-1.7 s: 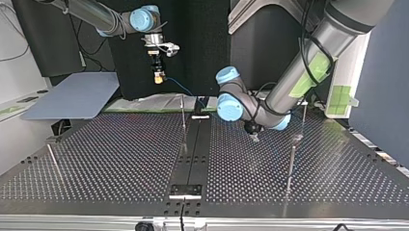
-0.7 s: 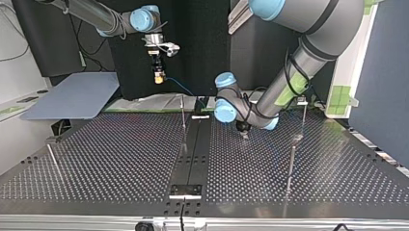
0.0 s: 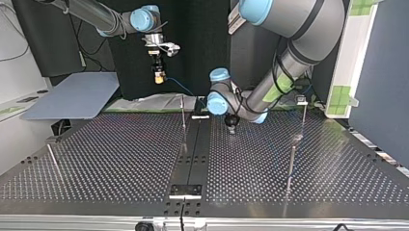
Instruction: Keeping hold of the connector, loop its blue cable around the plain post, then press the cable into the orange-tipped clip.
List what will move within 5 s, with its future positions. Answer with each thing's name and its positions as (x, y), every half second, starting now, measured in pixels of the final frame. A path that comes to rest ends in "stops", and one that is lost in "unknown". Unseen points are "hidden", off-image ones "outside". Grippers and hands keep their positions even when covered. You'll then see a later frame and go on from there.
robot's left gripper: (234, 129) (224, 121) (213, 117) (204, 114) (198, 110) (198, 106) (196, 105) (194, 103) (190, 102) (187, 99) (186, 97)

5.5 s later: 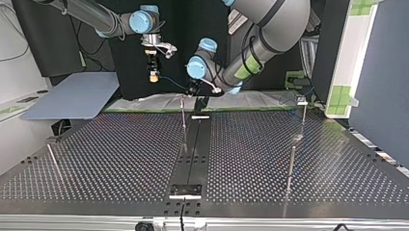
robot's left gripper: (189, 97) (195, 97) (198, 100) (199, 99) (203, 100) (200, 102) (201, 104) (201, 115) (202, 120) (206, 124) (208, 125)
robot's right gripper: (155, 78) (155, 78) (155, 79) (153, 84) (153, 88) (153, 85) (148, 90) (147, 95) (140, 104) (132, 110) (127, 113)

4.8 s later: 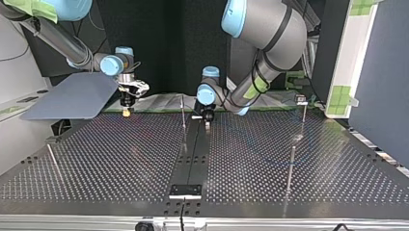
blue cable with connector: (242, 134) (242, 134) (242, 133) (243, 133) (245, 130) (247, 127) stops
robot's left gripper: (207, 125) (208, 125) (207, 124) (207, 121) (209, 118) (207, 108) (197, 101) (192, 94) (192, 91) (188, 90) (186, 89)

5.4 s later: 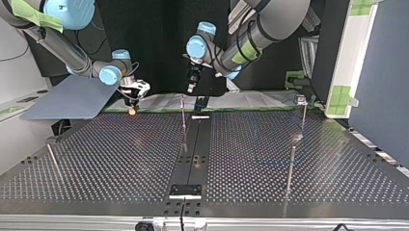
robot's left gripper: (191, 89) (192, 88) (191, 82) (199, 77) (205, 67) (210, 60) (215, 52) (221, 43) stops

